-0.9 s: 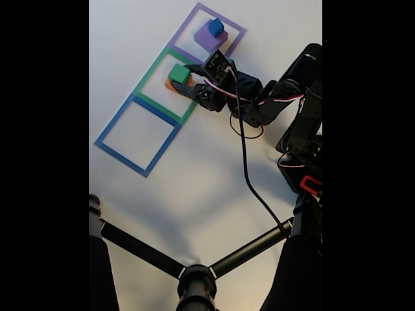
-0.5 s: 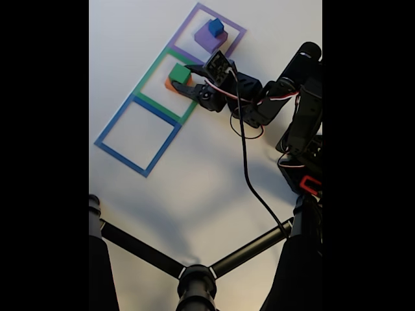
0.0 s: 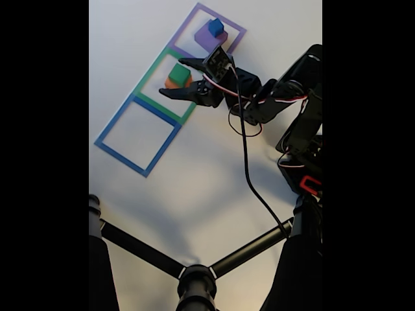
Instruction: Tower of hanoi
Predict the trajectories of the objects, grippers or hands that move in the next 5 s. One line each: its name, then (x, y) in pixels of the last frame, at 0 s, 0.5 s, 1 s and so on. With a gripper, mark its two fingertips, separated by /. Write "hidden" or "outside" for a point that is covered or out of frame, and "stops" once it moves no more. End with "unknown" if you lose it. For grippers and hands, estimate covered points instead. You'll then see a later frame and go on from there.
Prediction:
black robot gripper: (160, 91)/(179, 60) (165, 56)/(180, 38) (217, 35)/(229, 20) (269, 14)/(278, 3) (242, 27)/(266, 10) (215, 41)/(254, 18) (201, 49)/(240, 22) (196, 43)/(235, 18) (195, 41)/(232, 18) (195, 38)/(226, 18) (194, 34)/(221, 18)

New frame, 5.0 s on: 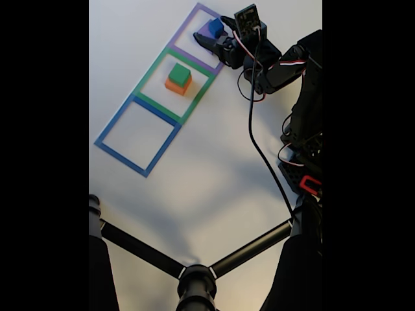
small blue cube: (216, 28) (216, 28) (217, 27) (218, 26) (207, 12) (206, 5) (231, 35) (208, 48) (194, 58) (190, 62) (187, 65)
black robot gripper: (194, 34)/(221, 18) (197, 34)/(222, 19) (209, 28)/(223, 19) (210, 28)/(224, 20) (198, 16)/(212, 7) (198, 14)/(213, 3) (223, 46)/(238, 31) (200, 57)/(214, 42) (186, 64)/(199, 50) (183, 68)/(194, 54) (181, 70)/(192, 57)

